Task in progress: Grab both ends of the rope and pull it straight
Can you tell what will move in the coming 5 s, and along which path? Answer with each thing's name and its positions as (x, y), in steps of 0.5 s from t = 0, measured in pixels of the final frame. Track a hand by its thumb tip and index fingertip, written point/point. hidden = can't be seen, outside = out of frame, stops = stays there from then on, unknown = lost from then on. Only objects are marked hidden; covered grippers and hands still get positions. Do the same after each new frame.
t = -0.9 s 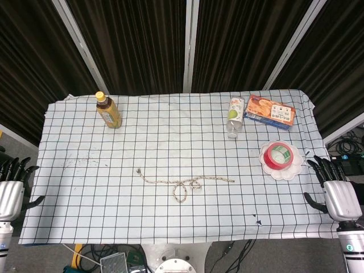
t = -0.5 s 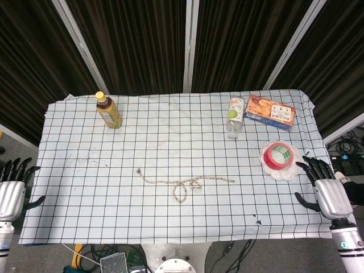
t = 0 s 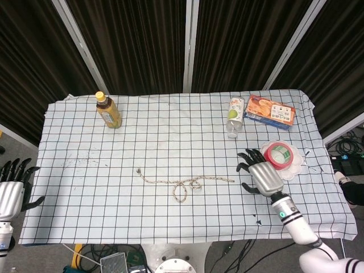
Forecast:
left robot hand: (45, 197)/(40, 168) (44, 198)/(39, 169) (43, 198)/(38, 169) (46, 195)/(43, 166) (84, 185)/(86, 163) (124, 182)/(130, 165) (143, 184)/(148, 174) (148, 183)/(150, 177) stops
right robot hand: (242, 184)/(237, 171) (221, 181)/(218, 173) (216, 180)/(214, 176) (216, 178)/(215, 175) (217, 172)/(215, 169) (215, 170)/(214, 167) (216, 169)/(214, 167) (215, 169)/(213, 167) (215, 170)/(213, 168) (215, 171)/(214, 168) (218, 169)/(216, 166)

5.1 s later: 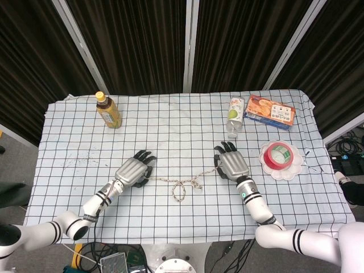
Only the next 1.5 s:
beige braided rope: (184, 181) (181, 175) (179, 178) (176, 181)
left robot hand: (147, 180)/(147, 177) (120, 173)/(120, 171) (100, 179)/(100, 176) (94, 182)/(93, 179)
right robot hand: (218, 168)/(217, 166) (238, 167)/(237, 164) (255, 176)/(253, 173) (257, 181)/(256, 178)

